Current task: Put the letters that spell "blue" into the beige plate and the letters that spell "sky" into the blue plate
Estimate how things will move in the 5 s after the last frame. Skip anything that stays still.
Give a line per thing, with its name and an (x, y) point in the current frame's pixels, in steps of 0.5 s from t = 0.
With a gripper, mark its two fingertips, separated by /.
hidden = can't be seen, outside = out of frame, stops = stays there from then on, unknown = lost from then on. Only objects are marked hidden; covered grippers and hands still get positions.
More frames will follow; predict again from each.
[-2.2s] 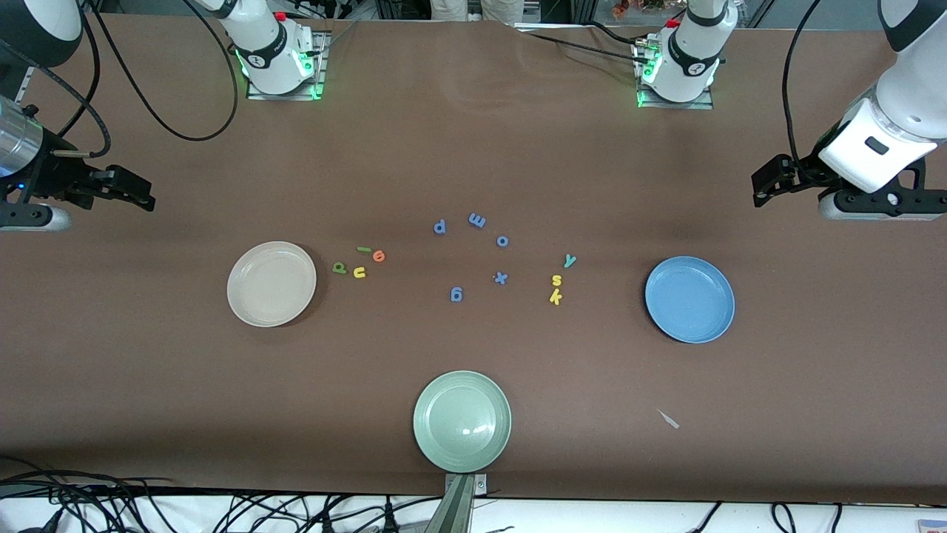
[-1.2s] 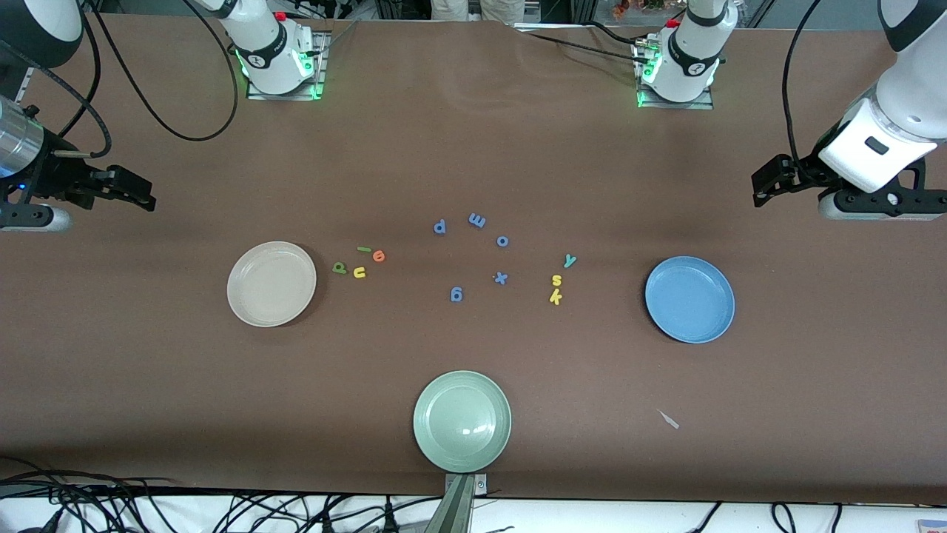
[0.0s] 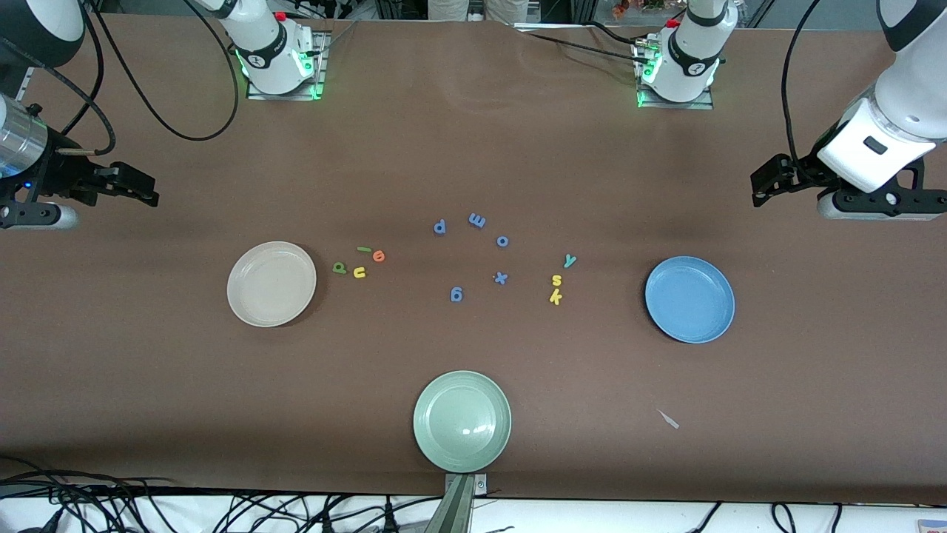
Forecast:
robot's left gripper: (757, 200)/(816, 201) (756, 200)/(816, 201) (756, 200)/(815, 201) (755, 200)/(815, 201) (757, 200)/(816, 202) (755, 200)/(815, 202) (752, 199)/(812, 201) (750, 199)/(810, 201) (750, 198)/(810, 201) (736, 206)/(793, 209) (650, 235)/(698, 245)
robot's right gripper: (99, 201)/(155, 202) (99, 201)/(155, 202) (100, 201)/(156, 201) (100, 200)/(156, 200) (100, 200)/(156, 200) (101, 200)/(156, 200) (101, 200)/(157, 200) (102, 200)/(158, 200) (107, 202)/(162, 202) (180, 234)/(231, 232) (251, 252)/(296, 253)

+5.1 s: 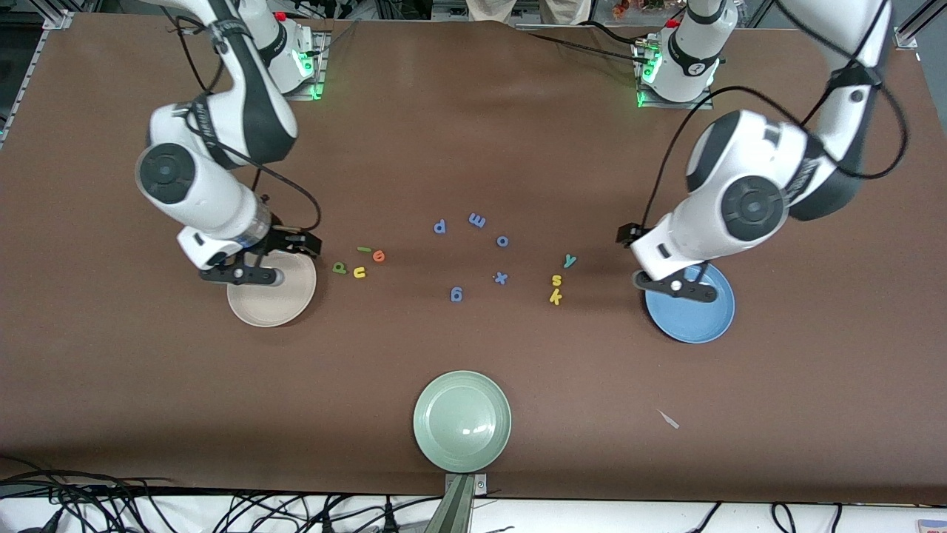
yellow letter k: (555, 298) (555, 298) hidden hidden hidden hidden hidden hidden hidden hidden (682, 298)
robot's left gripper: (629, 242)/(675, 253) (563, 255)/(605, 260) (538, 281)/(576, 286) (532, 283)/(570, 289) (534, 289)/(564, 297) (540, 292)/(561, 297) (549, 296)/(558, 299) (611, 300)/(621, 305) (680, 292)/(691, 297) (633, 280)/(668, 296) (558, 265)/(598, 270)
robot's right gripper: (270, 252)/(314, 255) (317, 251)/(356, 259) (338, 250)/(375, 256) (337, 246)/(372, 253) (343, 248)/(372, 252) (344, 249)/(372, 254) (340, 251)/(368, 259) (343, 247)/(364, 264) (348, 242)/(366, 263) (352, 241)/(370, 261) (359, 246)/(369, 257)

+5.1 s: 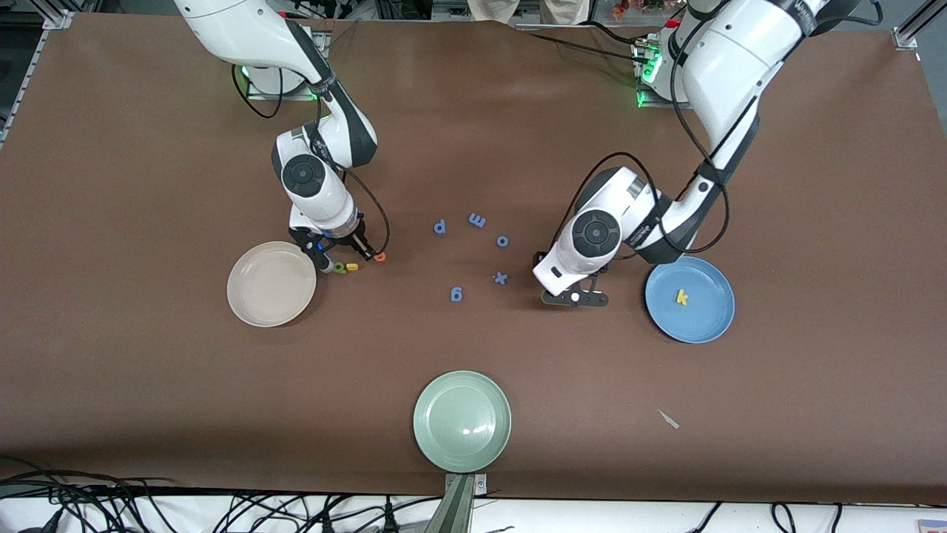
robot's left gripper: (546, 266)/(585, 268) (543, 278)/(579, 281) (542, 279)/(570, 281) (552, 281)/(561, 282) (609, 283)/(618, 284) (677, 288)/(687, 291) (632, 279)/(667, 289) (562, 257)/(599, 267) (559, 253)/(589, 263) (566, 260)/(576, 263) (581, 262)/(591, 265)
robot's right gripper: (362, 248)/(367, 254) (361, 247)/(364, 250) (310, 252)/(314, 254) (273, 268)/(282, 270) (277, 270)/(306, 278) (325, 267)/(352, 277) (336, 266)/(361, 276) (343, 265)/(361, 272) (349, 267)/(357, 270) (351, 268)/(355, 270) (325, 265)/(329, 267)

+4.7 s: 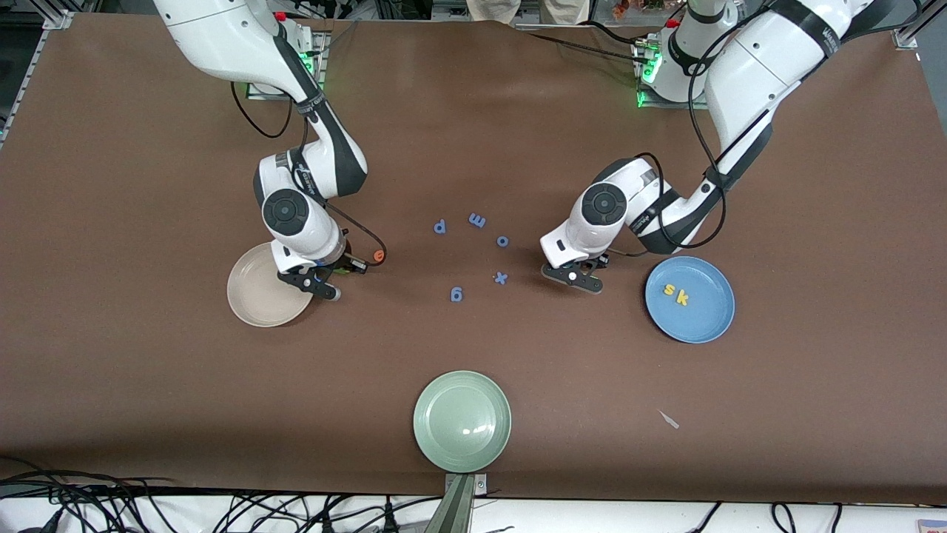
robot's left gripper: (567, 261)/(577, 264) (599, 262)/(610, 265) (682, 279)/(692, 284) (681, 278)/(708, 291) (689, 254)/(736, 272) (738, 243)/(801, 259) (730, 228)/(792, 240) (759, 225)/(818, 228) (755, 201)/(812, 203) stops
robot's right gripper: (348, 267)/(352, 269) (305, 267)/(310, 268) (285, 269)/(294, 271) (285, 265)/(311, 272) (320, 268)/(344, 276) (327, 269)/(350, 277) (332, 265)/(354, 272) (334, 266)/(353, 273) (335, 267)/(351, 273) (335, 269)/(349, 273) (321, 268)/(335, 273)

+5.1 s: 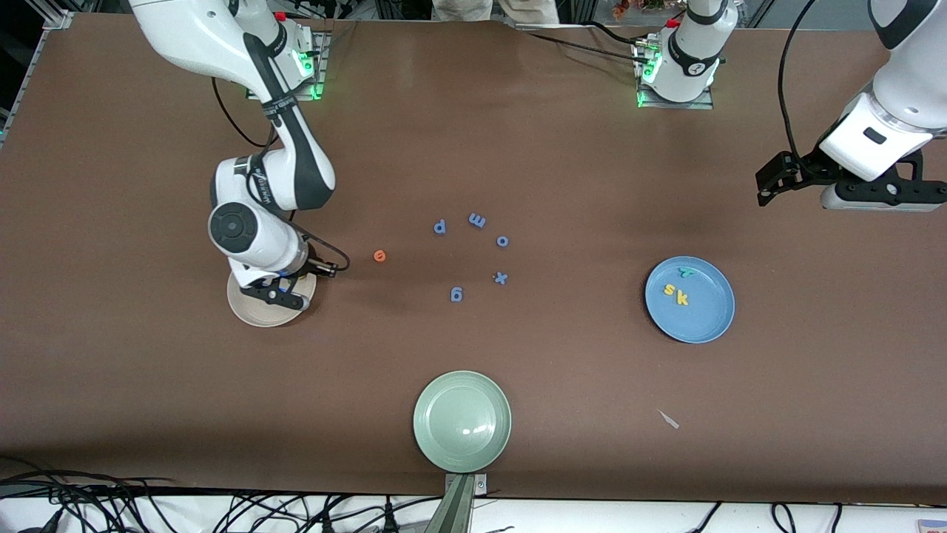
robot's right gripper: (312, 268)/(327, 273) (285, 270)/(304, 274) (288, 267)/(314, 274) (344, 261)/(368, 272) (365, 261)/(388, 273) (369, 259)/(391, 271) (370, 256)/(390, 267) (374, 256)/(387, 263) (347, 256)/(357, 261) (266, 264)/(278, 266) (244, 267)/(271, 270)

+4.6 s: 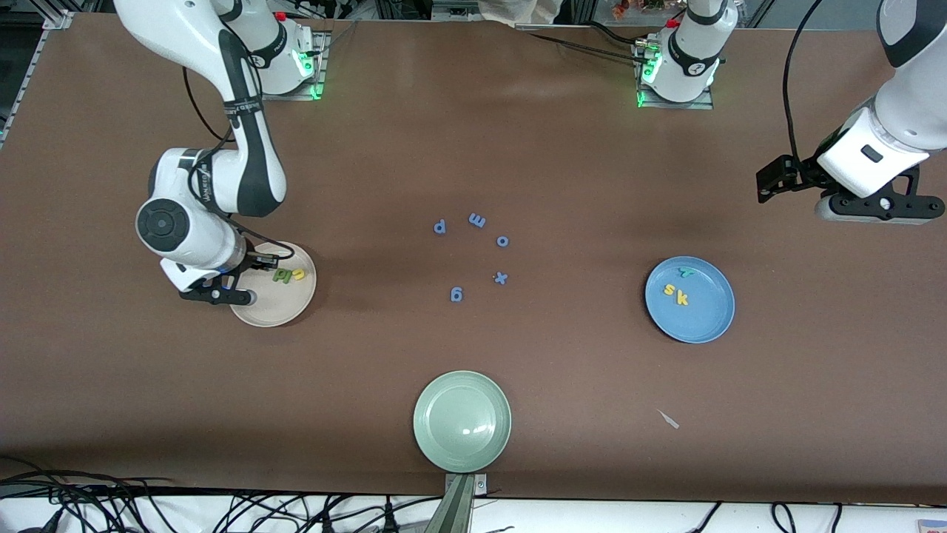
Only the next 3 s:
robot's right gripper: (254, 265)/(267, 267) (239, 267)/(271, 271) (212, 265)/(252, 269) (175, 254)/(225, 258) (136, 239)/(190, 242) (93, 186)/(151, 186) (93, 182)/(152, 183)

